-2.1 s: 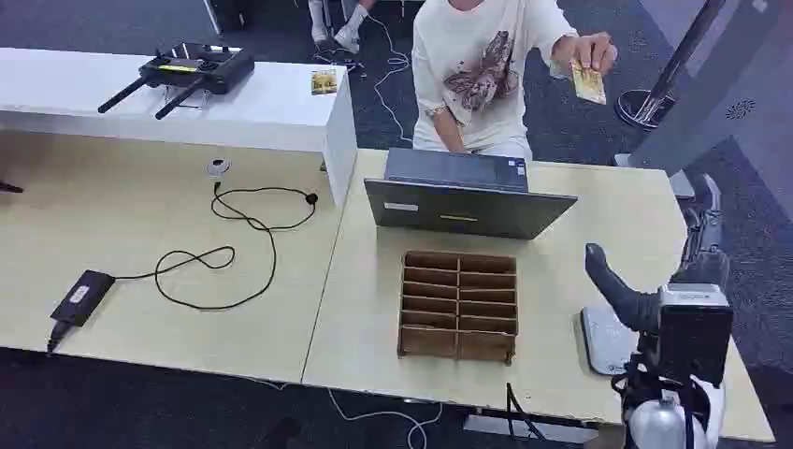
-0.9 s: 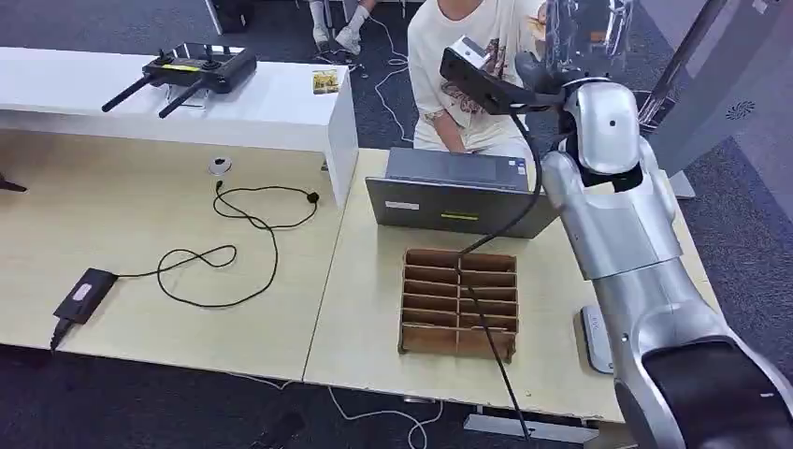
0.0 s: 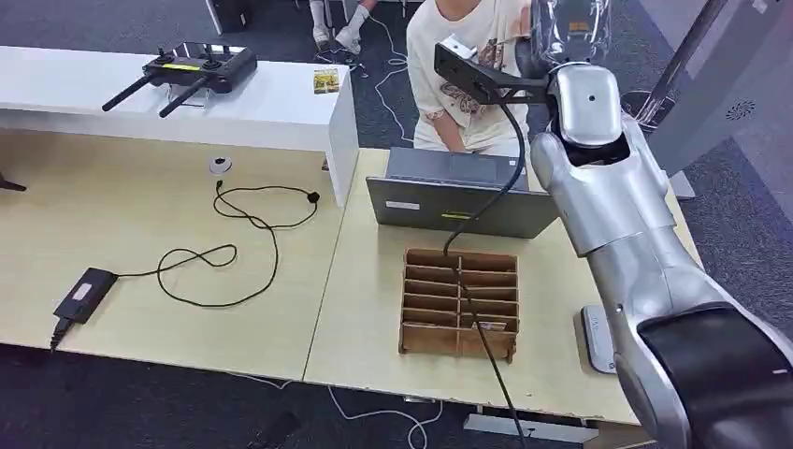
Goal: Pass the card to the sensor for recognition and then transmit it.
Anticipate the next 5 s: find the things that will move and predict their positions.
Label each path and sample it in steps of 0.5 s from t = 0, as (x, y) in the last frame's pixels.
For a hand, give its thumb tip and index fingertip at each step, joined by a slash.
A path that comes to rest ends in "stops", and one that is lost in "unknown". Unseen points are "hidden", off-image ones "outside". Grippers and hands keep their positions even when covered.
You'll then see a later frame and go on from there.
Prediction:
yellow printed card: (520, 41) (522, 26) (513, 12) (514, 15) (595, 115) (642, 223) (649, 289) (633, 310) (617, 316) (608, 316) (598, 315)
robot hand: (523, 45)/(534, 25) (522, 27)/(530, 15) (520, 10)/(530, 0) (540, 11)/(545, 0) (629, 110)/(631, 94) (674, 214)/(675, 199) (674, 280)/(676, 267) (654, 301)/(657, 289) (636, 307)/(638, 295) (625, 306)/(628, 293) (616, 304)/(620, 292)
human hand on the right: (519, 32)/(530, 30) outside (493, 22)/(503, 33) (518, 153)/(512, 159) outside outside outside outside outside outside outside

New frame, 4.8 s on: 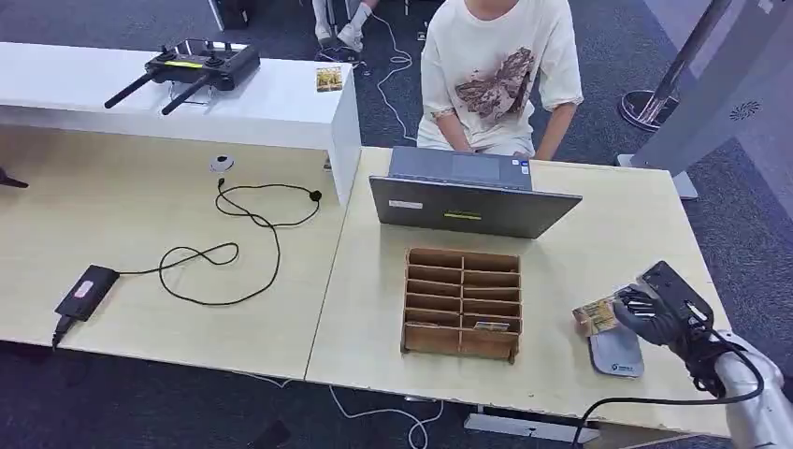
yellow printed card: (600, 316) (597, 315) (603, 321) (612, 332) (620, 334) (624, 335) (626, 336) (617, 332) (614, 315) (615, 275) (619, 233)
robot hand: (617, 305)/(621, 293) (616, 304)/(620, 293) (623, 312)/(627, 300) (632, 323)/(636, 312) (640, 327)/(644, 316) (644, 328)/(648, 318) (644, 330)/(648, 320) (637, 326)/(642, 316) (635, 311)/(639, 300) (639, 272)/(643, 261) (648, 232)/(653, 220)

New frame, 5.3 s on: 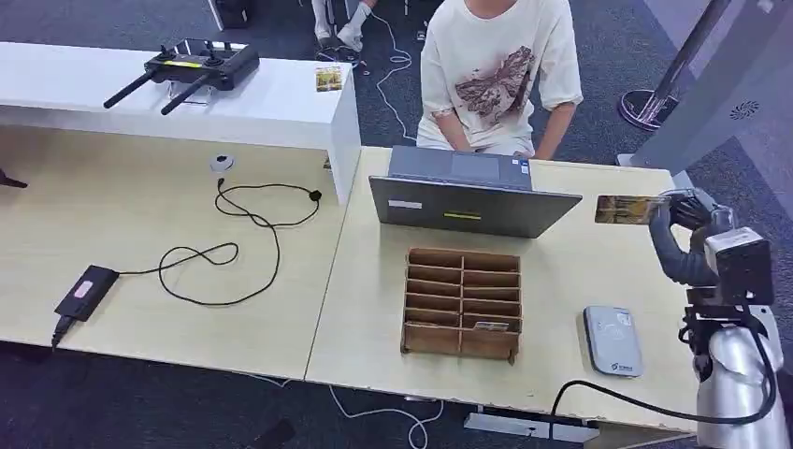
yellow printed card: (624, 210) (652, 159) (618, 109) (575, 67) (566, 51) (568, 48) (556, 52) (545, 52) (540, 61) (547, 107) (553, 152)
robot hand: (657, 211)/(663, 197) (683, 161)/(690, 149) (638, 110)/(645, 96) (585, 64)/(592, 47) (572, 43)/(580, 27) (572, 45)/(580, 28) (559, 50)/(570, 31) (550, 56)/(558, 24) (563, 72)/(566, 5) (611, 86)/(615, 31) (658, 101)/(664, 57)
human hand on the right: outside outside outside outside outside (501, 127)/(495, 138) (536, 91)/(542, 104) (536, 51)/(543, 64) (537, 63)/(544, 73) (545, 107)/(552, 117) (554, 152)/(559, 160)

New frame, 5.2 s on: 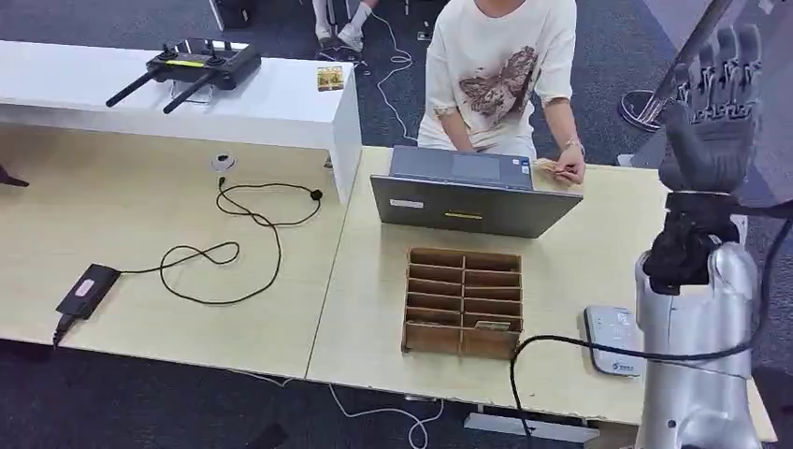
robot hand: (674, 105)/(680, 66) (642, 233)/(714, 180) (609, 317)/(719, 255) (579, 328)/(657, 260) (551, 328)/(606, 256) (541, 322)/(588, 249) (537, 319)/(576, 250) (537, 323)/(573, 257) (533, 328)/(563, 265) (528, 330)/(554, 268) (518, 332)/(541, 273)
human hand on the right: (556, 166)/(561, 175) (565, 168)/(574, 177) stops

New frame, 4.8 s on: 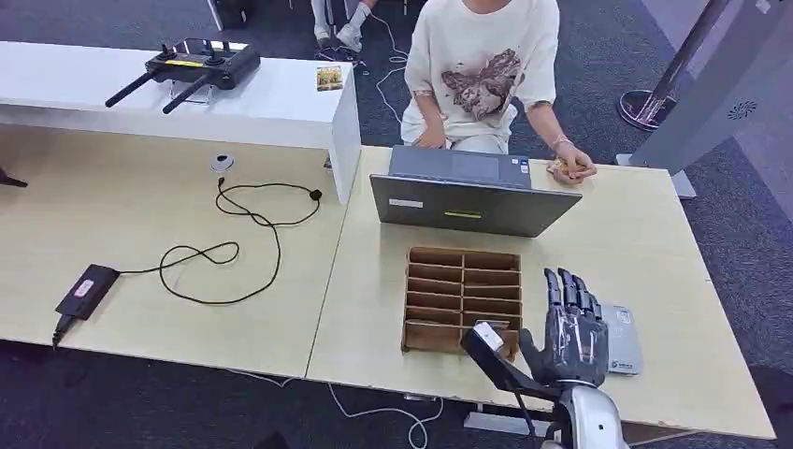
yellow printed card: (492, 329) (492, 329) (492, 329) (492, 329) (492, 329) (492, 329) (492, 326) (493, 322) (494, 321) (498, 319) (515, 324)
robot hand: (524, 331)/(549, 270) (507, 332)/(525, 279) (503, 333)/(523, 276) (500, 333)/(517, 287) (497, 332)/(515, 293) (497, 331)/(512, 296) (500, 329)/(508, 303) (502, 325)/(504, 311) (503, 323)/(505, 311) (511, 320)/(508, 308) (533, 319)/(527, 308)

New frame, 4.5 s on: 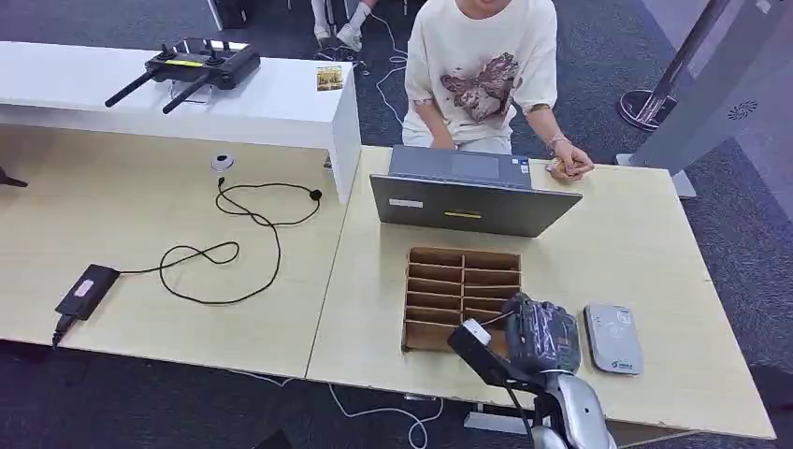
yellow printed card: (567, 167) (567, 167) (567, 167) (567, 167) (567, 167) (567, 167) (567, 167) (556, 140) (558, 106) (566, 109) (570, 114)
yellow printed card: (498, 319) (515, 324) (518, 323) (511, 315) (519, 268) (539, 177) (565, 99) hidden (582, 94) (579, 106) (585, 98)
robot hand: (511, 320)/(508, 308) (533, 319)/(527, 308) (540, 314)/(532, 305) (538, 303)/(529, 294) (553, 258)/(543, 248) (578, 169)/(567, 160) (599, 97)/(592, 83) (609, 71)/(603, 55) (613, 87)/(609, 71) (618, 103)/(624, 79) (622, 100)/(676, 58)
human hand on the right: (569, 167)/(575, 172) (569, 167)/(575, 172) (569, 167)/(575, 172) (569, 167)/(575, 172) (569, 167)/(575, 172) (569, 167)/(575, 172) (568, 167)/(574, 172) (553, 129)/(551, 142) (578, 97)/(569, 108) (594, 99)/(587, 111) (586, 100)/(592, 110)

